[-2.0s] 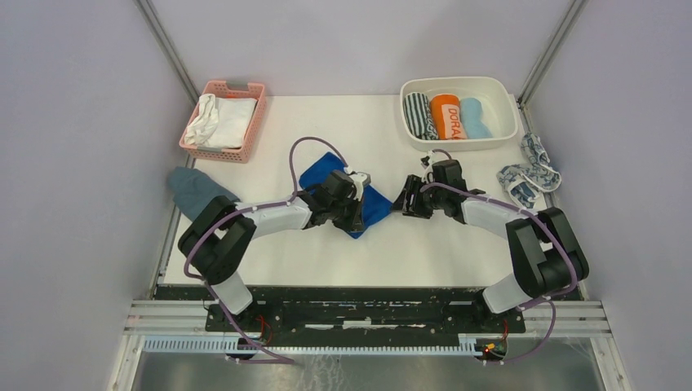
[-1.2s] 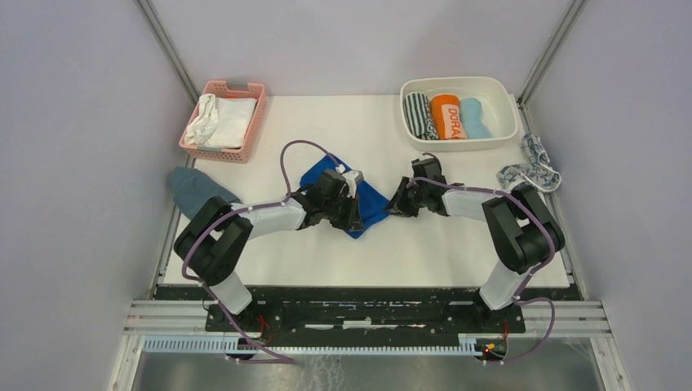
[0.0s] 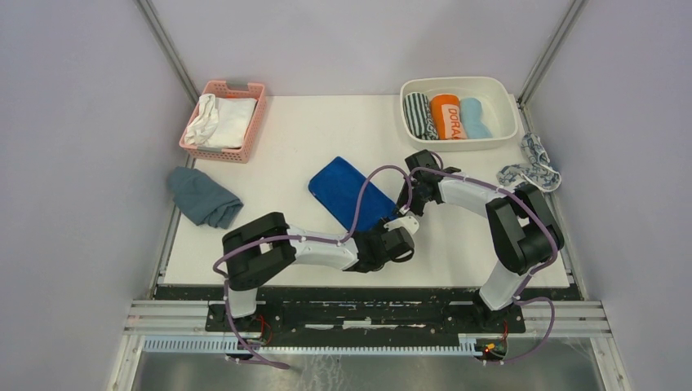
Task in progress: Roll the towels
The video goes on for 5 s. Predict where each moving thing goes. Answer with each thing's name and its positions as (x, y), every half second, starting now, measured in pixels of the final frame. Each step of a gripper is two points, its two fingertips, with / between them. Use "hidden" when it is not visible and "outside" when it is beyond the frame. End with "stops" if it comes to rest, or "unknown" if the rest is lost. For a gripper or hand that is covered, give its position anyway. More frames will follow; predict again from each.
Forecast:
robot's left gripper: (373, 233)/(378, 238) (376, 230)/(376, 230) (372, 226)/(372, 226) (369, 225)/(369, 225) (369, 225)/(369, 225) (369, 225)/(369, 225) (368, 225)/(368, 225) (368, 225)/(368, 225) (366, 225)/(366, 225) (365, 225)/(365, 225) (359, 223)/(360, 223)
robot's right gripper: (393, 215)/(393, 215) (386, 204)/(394, 207) (391, 198)/(400, 203) (391, 200)/(396, 204) (394, 203)/(398, 205) (387, 196)/(391, 199) (383, 195)/(389, 200) (382, 196)/(388, 200) (378, 195)/(386, 200) (379, 199)/(384, 202) (390, 205)/(390, 205)

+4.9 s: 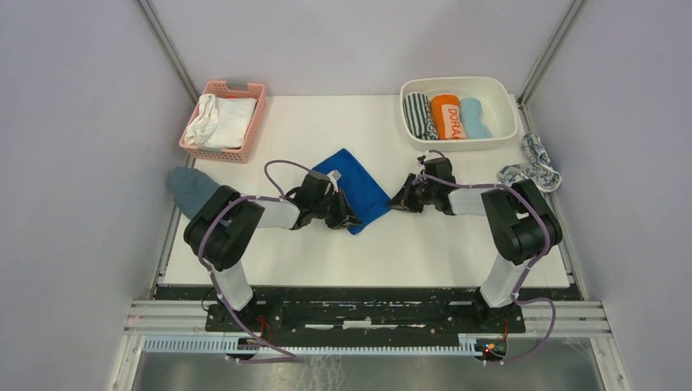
robot's left gripper: (360, 224)/(361, 224) (348, 220)/(363, 224) (367, 229)/(377, 243) (367, 221)/(374, 234) (359, 215)/(366, 226) (359, 217)/(367, 230) (368, 233)/(374, 246) (365, 225)/(371, 237) (359, 216)/(366, 228) (361, 221)/(362, 222) (369, 222)/(369, 222)

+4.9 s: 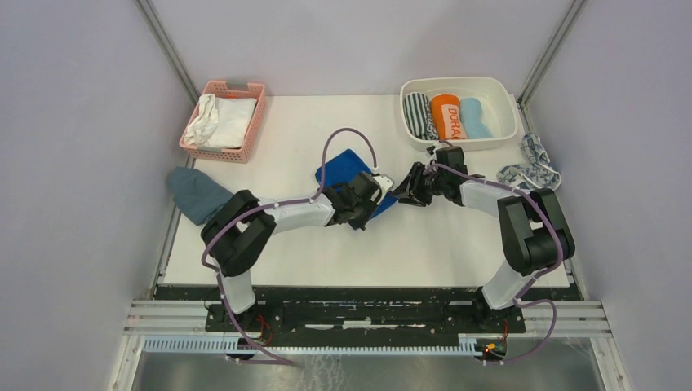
robot's left gripper: (366, 222)/(366, 222) (369, 225)/(369, 225) (370, 227)/(370, 227) (369, 227)/(369, 227) (363, 228)/(364, 227) (359, 222)/(374, 229) (373, 220)/(387, 235) (377, 227)/(377, 227) (370, 219)/(371, 220) stops
robot's right gripper: (391, 195)/(398, 200) (389, 195)/(398, 202) (385, 199)/(396, 205) (388, 203)/(392, 204) (388, 205)/(388, 205) (394, 203)/(394, 203) (394, 202)/(394, 202) (391, 202)/(393, 202) (388, 192)/(397, 196) (380, 187)/(388, 194) (376, 189)/(383, 197)

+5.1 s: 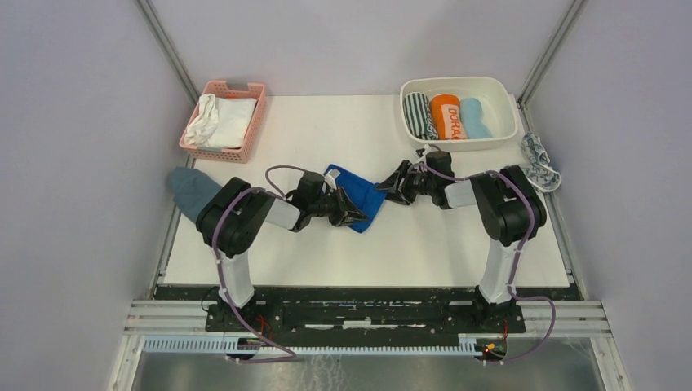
robot's left gripper: (367, 220)/(367, 219) (361, 220)/(365, 217) (356, 218)/(376, 223) (371, 219)/(385, 233) (369, 219)/(379, 229) (365, 220)/(366, 221) stops
robot's right gripper: (376, 190)/(382, 197) (377, 195)/(377, 195) (386, 199)/(386, 199) (388, 201)/(388, 201) (386, 202)/(386, 202) (380, 198)/(383, 199) (379, 190)/(387, 196) (377, 192)/(387, 199) (377, 188)/(392, 198) (376, 195)/(390, 203) (378, 198)/(384, 201)

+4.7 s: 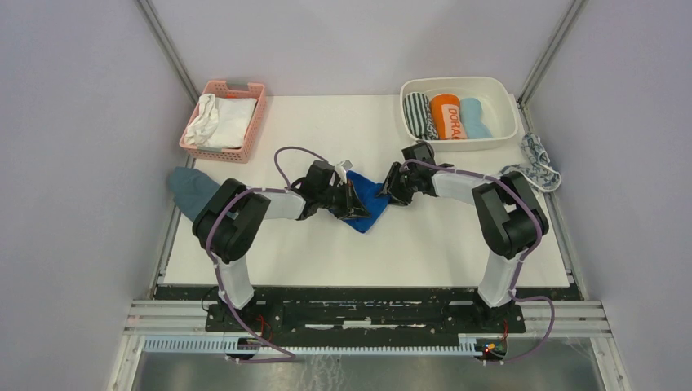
robot's left gripper: (370, 217)/(370, 217) (359, 219)/(366, 219) (366, 216)/(384, 227) (365, 218)/(376, 230) (366, 221)/(367, 222) (369, 216)/(370, 217) (371, 219)/(371, 219) (362, 220)/(372, 219) (375, 214)/(393, 226) (371, 218)/(382, 230) (367, 215)/(373, 219)

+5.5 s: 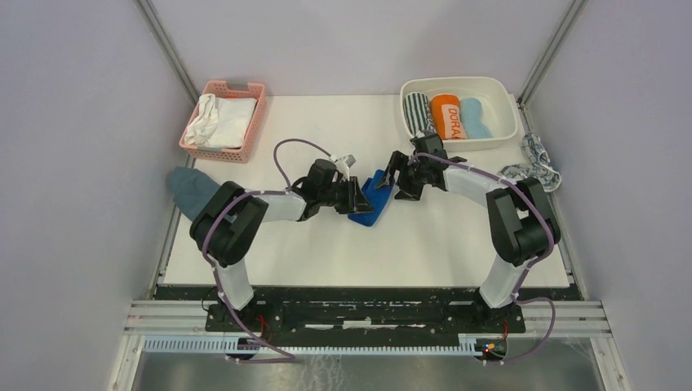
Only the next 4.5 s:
blue towel: (372, 199) (372, 201) (375, 202) (376, 202) (378, 200) (380, 199) (382, 198) (399, 177) (461, 129) (488, 106)
robot's left gripper: (370, 212)/(374, 211) (365, 216)/(371, 213) (362, 216)/(383, 222) (366, 212)/(382, 222) (366, 212)/(376, 215) (371, 213)/(379, 213) (371, 215)/(384, 212) (327, 194)/(351, 192) (286, 174)/(314, 175) (281, 183)/(309, 184)
robot's right gripper: (376, 187)/(394, 196) (375, 194)/(383, 199) (380, 195)/(388, 198) (379, 195)/(388, 199) (372, 192)/(390, 198) (366, 195)/(382, 203) (372, 198)/(380, 200) (391, 177)/(400, 175) (461, 124)/(471, 123) (482, 103)/(490, 103)

